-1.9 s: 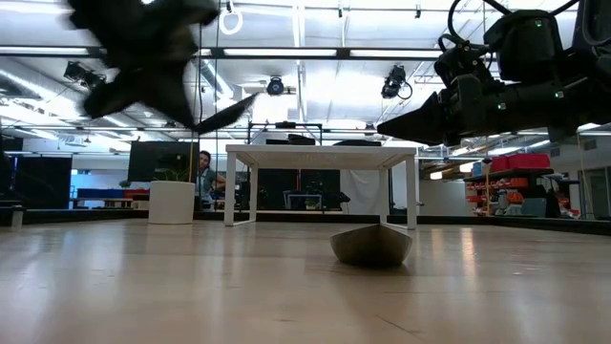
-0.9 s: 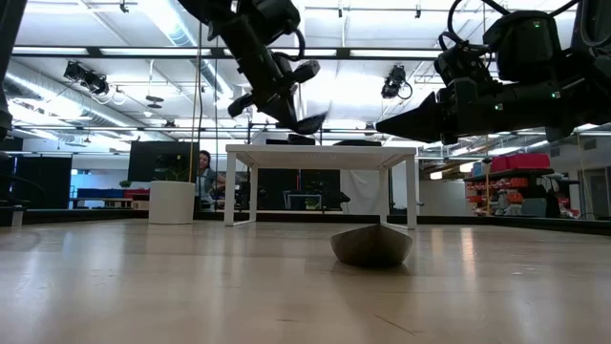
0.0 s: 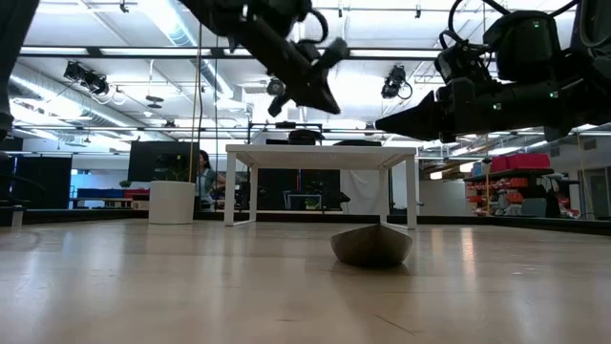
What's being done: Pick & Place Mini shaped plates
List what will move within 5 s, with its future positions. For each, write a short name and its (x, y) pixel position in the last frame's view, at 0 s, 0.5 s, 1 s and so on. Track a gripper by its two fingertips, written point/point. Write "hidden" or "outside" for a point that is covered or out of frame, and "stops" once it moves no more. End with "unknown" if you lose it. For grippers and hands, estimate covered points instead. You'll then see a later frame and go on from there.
dark leaf-shaped mini plate: (371, 246) (371, 246) (371, 246) (371, 246) (388, 244) (415, 241) (442, 238) (440, 221) (420, 195) (400, 168) (396, 118)
robot's left gripper: (337, 111)/(338, 110) (317, 135)/(318, 135) (294, 132)/(295, 132) (298, 126)/(298, 126) (280, 139)/(281, 139) (249, 220)/(250, 219) (505, 164)/(508, 162) (397, 206)/(399, 205) (244, 207)/(246, 208) (285, 199)/(287, 199) (325, 69)/(335, 68)
robot's right gripper: (376, 126)/(376, 126) (376, 126)/(376, 126) (376, 126)/(376, 127) (376, 130)/(376, 130) (382, 129)/(382, 130) (500, 38)/(499, 38) outside (555, 60)/(553, 62) (445, 221)/(439, 221) (432, 222)/(431, 222) (391, 92)/(391, 92)

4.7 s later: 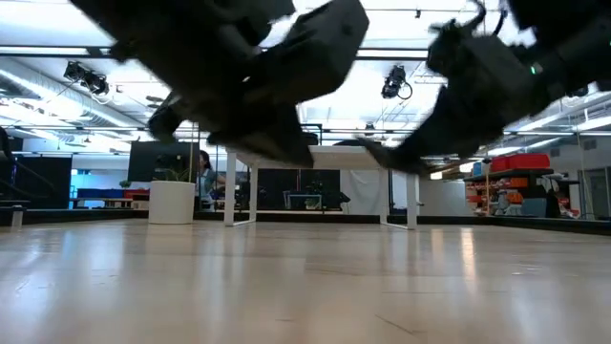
dark leaf-shaped mini plate: (392, 158) (398, 92) (404, 52) (404, 53) (401, 50) (356, 77) (313, 108) (305, 122) (304, 133) stops
robot's left gripper: (307, 166)/(308, 166) (339, 56)/(367, 55) (362, 37)/(401, 31) (371, 44)/(389, 41) (380, 41)/(382, 41) (344, 72)/(344, 71) (307, 114)/(308, 113) (301, 119)/(302, 119) (298, 131)/(304, 129) (295, 122)/(302, 119) (300, 137)/(301, 137)
robot's right gripper: (396, 164)/(396, 165) (395, 56)/(395, 57) (405, 49)/(405, 49) (406, 39)/(406, 39) outside outside outside outside stops

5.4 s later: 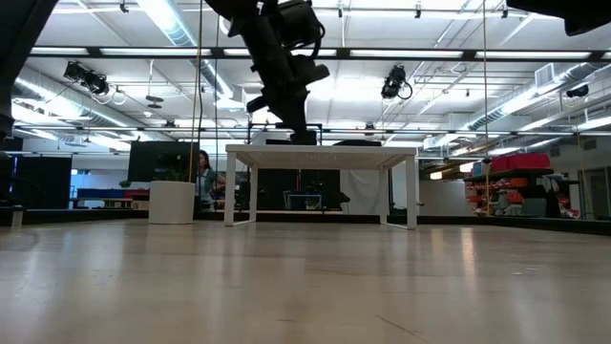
robot's left gripper: (304, 134)/(304, 134) (304, 129)/(304, 129) (304, 137)/(305, 137) (306, 143)/(306, 143) (310, 121)/(310, 121) (285, 99)/(286, 99) (286, 133)/(287, 133) (295, 99)/(296, 97) (302, 106)/(303, 104) (261, 84)/(262, 84) (178, 32)/(178, 31)
robot's right gripper: outside outside outside outside outside outside/(513, 12) (580, 45)/(540, 67) (485, 24)/(483, 26) (489, 34)/(489, 34) (481, 88)/(480, 89) (481, 88)/(479, 90)

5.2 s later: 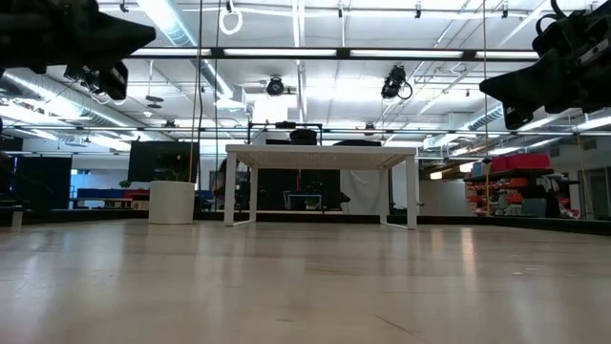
robot's left gripper: (157, 32)/(157, 32) (154, 64)/(154, 63) (153, 89)/(152, 88) (158, 106)/(157, 104) (158, 102)/(157, 100) (157, 94)/(156, 92) (148, 48)/(146, 45) (158, 87)/(157, 86) (159, 78)/(158, 76) stops

